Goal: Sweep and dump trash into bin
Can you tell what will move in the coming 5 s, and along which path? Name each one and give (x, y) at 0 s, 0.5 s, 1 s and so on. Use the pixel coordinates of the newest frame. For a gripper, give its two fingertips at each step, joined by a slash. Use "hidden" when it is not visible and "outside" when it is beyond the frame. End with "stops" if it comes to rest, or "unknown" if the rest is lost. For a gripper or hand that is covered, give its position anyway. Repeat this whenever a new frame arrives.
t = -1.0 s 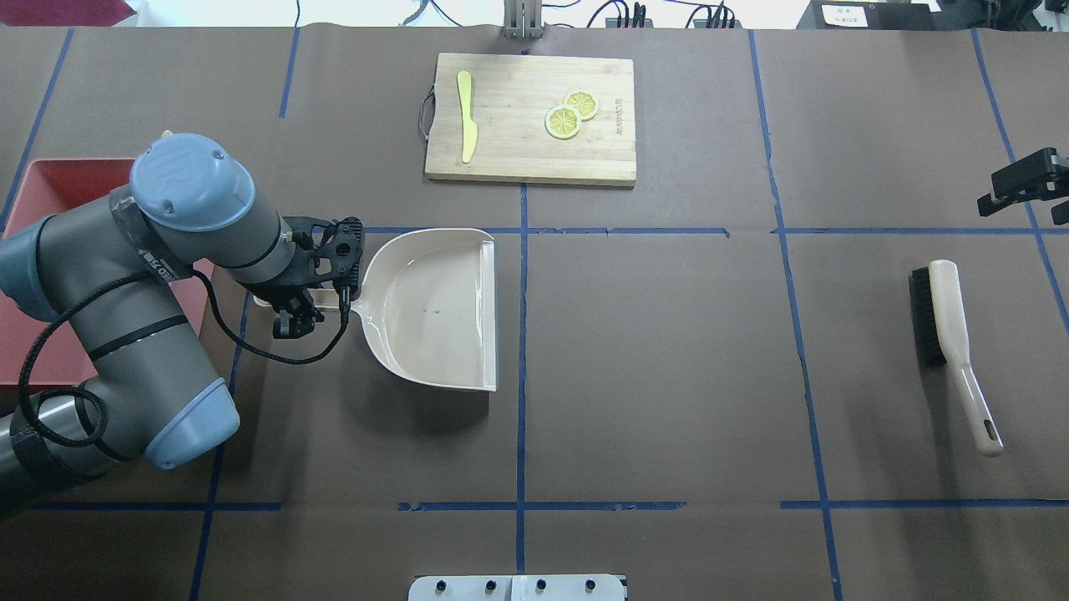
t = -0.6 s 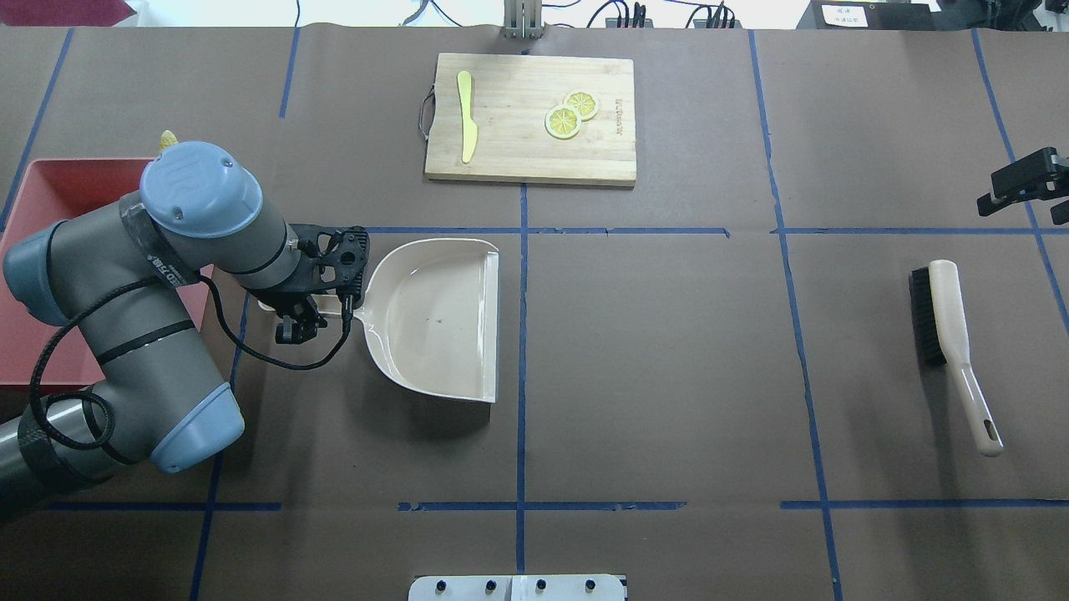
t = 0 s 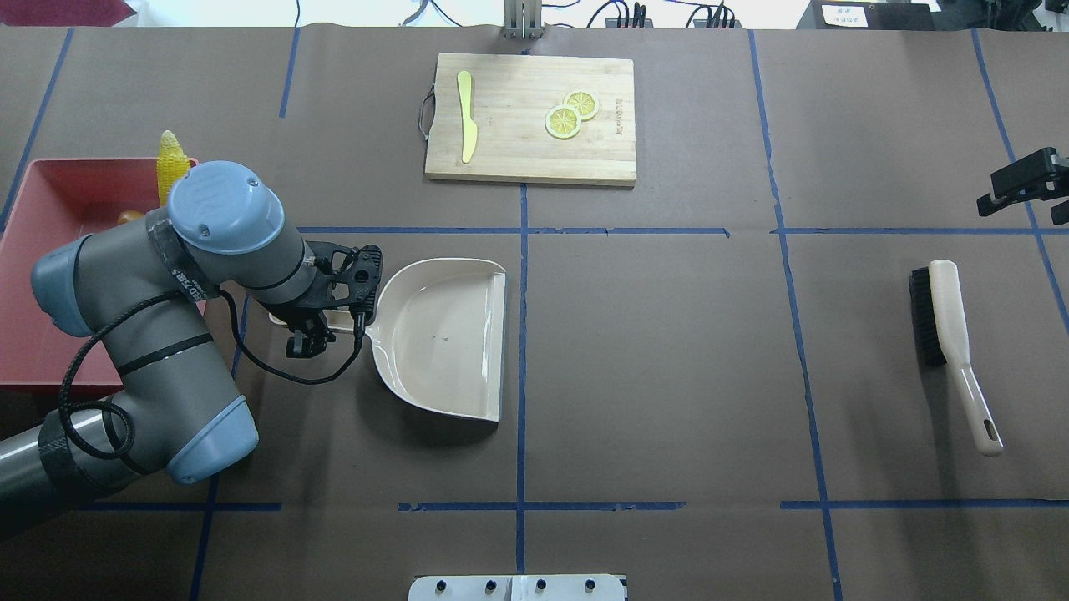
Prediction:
robot's left gripper: (332, 318)/(329, 340) (341, 320)/(336, 344) (335, 294)/(324, 356) (288, 251)/(289, 319) (188, 200)/(238, 251) (10, 165)/(83, 202) outside outside outside outside outside
robot's right gripper: (982, 218)/(1049, 226) (981, 218)/(1048, 226) (981, 218)/(1048, 227) (975, 212)/(1042, 220) (984, 200)/(1051, 209) (1027, 182)/outside outside outside outside stops

